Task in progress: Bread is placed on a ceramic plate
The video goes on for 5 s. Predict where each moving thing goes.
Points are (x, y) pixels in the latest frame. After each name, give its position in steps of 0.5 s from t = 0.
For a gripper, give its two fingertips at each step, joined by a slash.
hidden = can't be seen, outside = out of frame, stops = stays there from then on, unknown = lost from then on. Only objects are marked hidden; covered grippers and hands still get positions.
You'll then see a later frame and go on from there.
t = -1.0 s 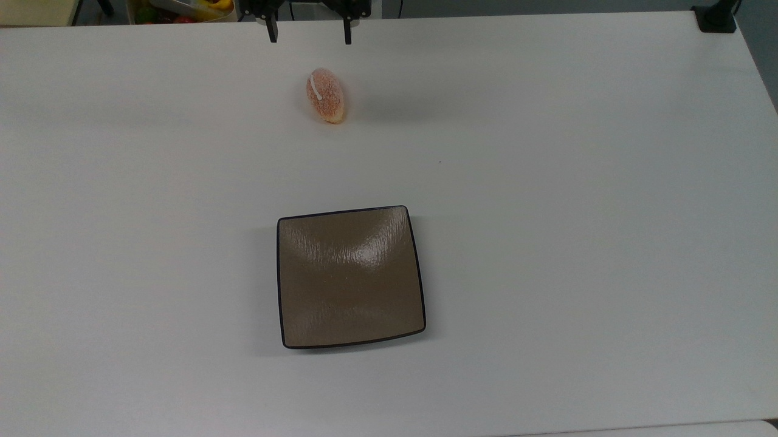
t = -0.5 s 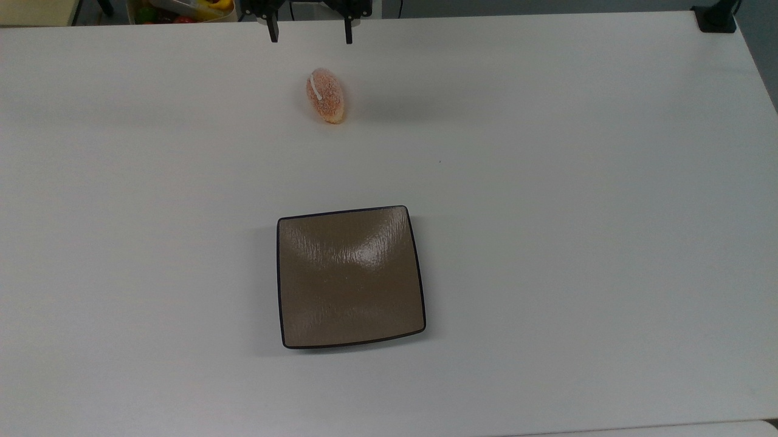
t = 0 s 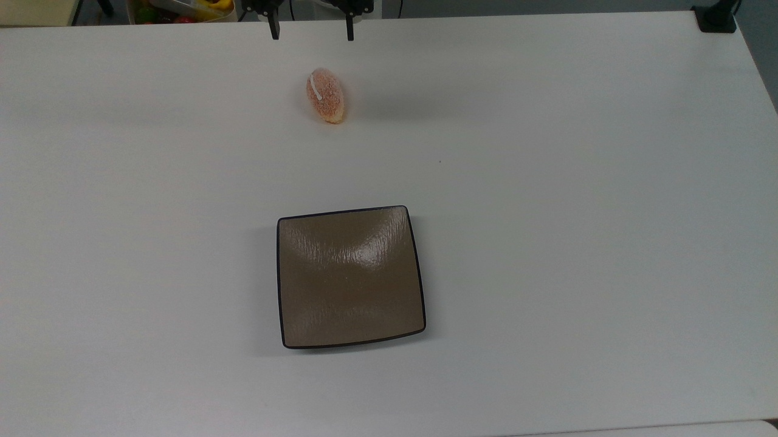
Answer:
gripper: (279, 40)/(347, 40) (304, 11)/(368, 4) outside (338, 12)/outside (334, 40)/(381, 26) (322, 62)/(368, 49) (308, 87)/(352, 72) (302, 102)/(345, 88) (303, 104)/(343, 90) (316, 102)/(331, 97) (321, 101)/(326, 99)

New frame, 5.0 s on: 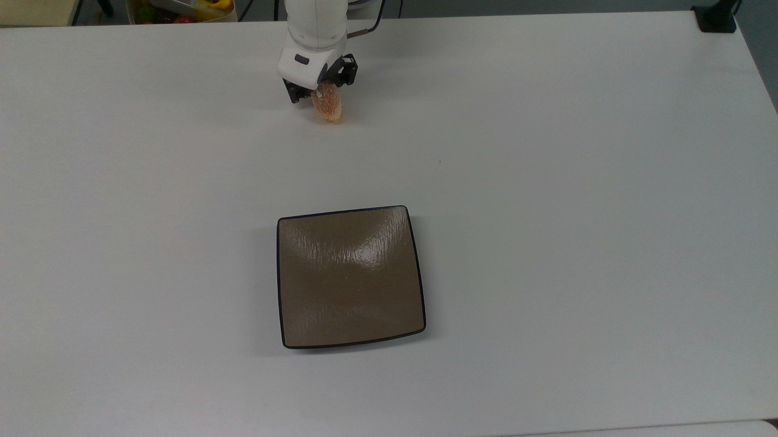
small sesame bread roll: (325, 97) (319, 91) (309, 90) (305, 135) (315, 204) (342, 255) (345, 277) stops
gripper: (321, 101)/(326, 99) (317, 96)/(318, 95) (306, 97)/(308, 96) (303, 145)/(305, 144) (316, 222)/(318, 222) (342, 272)/(345, 271) (333, 293)/(363, 285) (319, 293)/(374, 278) (314, 286)/(373, 272) (294, 175)/(364, 169) (292, 14)/(363, 15)

